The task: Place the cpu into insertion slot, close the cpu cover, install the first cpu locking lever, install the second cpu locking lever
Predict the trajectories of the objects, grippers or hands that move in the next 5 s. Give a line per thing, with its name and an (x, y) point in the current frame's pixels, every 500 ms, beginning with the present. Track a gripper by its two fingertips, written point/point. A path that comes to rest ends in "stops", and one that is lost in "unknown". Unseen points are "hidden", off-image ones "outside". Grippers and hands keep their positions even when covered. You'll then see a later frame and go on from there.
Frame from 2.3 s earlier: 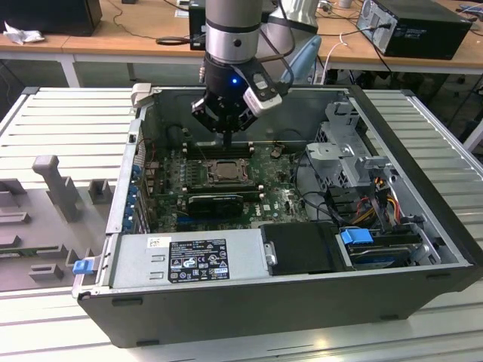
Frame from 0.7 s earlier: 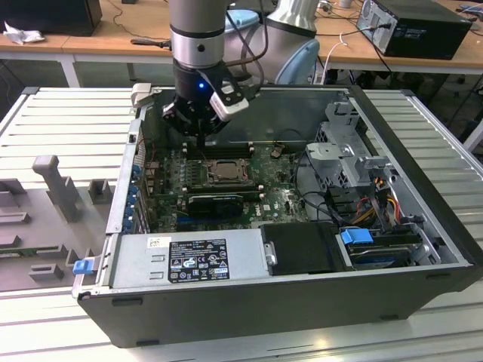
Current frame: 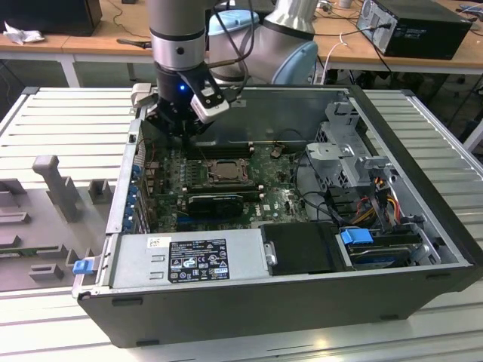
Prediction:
first metal CPU locking lever: (202, 153) (202, 153) (203, 153) (203, 152) (204, 152) (206, 151) (210, 151) (221, 153) stops
gripper: (187, 150)/(186, 150) (186, 147)/(185, 147) (186, 145)/(186, 145) (189, 143)/(188, 143) (195, 143)/(195, 143) (198, 143)/(197, 143) (207, 143)/(206, 143) (216, 142)/(216, 142) (217, 143)/(216, 143) (219, 145)/(219, 145) (222, 145)/(221, 145)

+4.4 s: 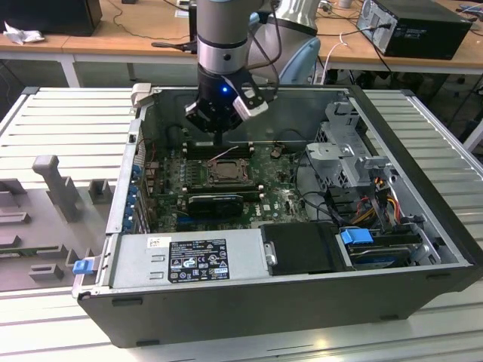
gripper: (218, 145)/(218, 145) (221, 145)/(221, 146) (229, 151)/(229, 151) (232, 154)/(232, 154) (233, 156)/(233, 156) stops

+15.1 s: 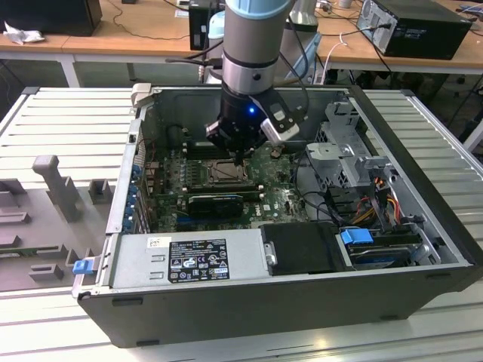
gripper: (238, 163)/(238, 163) (238, 164)/(238, 164) (238, 163)/(238, 163) (239, 168)/(239, 168) (239, 169)/(238, 169) (238, 170)/(237, 170) (233, 171)/(233, 171) (232, 173)/(231, 173) (228, 174)/(227, 174) (223, 176)/(223, 176) (222, 178)/(222, 178)

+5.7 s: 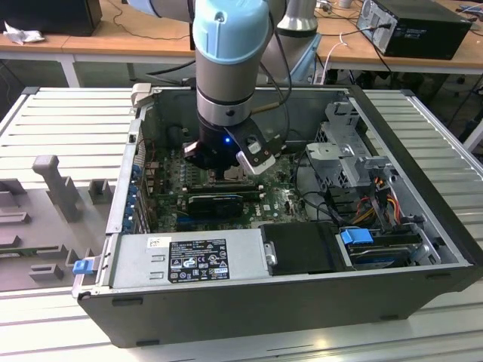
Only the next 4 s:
gripper: (219, 177)/(219, 177) (218, 178)/(218, 178) (214, 179)/(214, 179) (212, 180)/(211, 180) (211, 181)/(210, 181) (209, 183)/(209, 183) stops

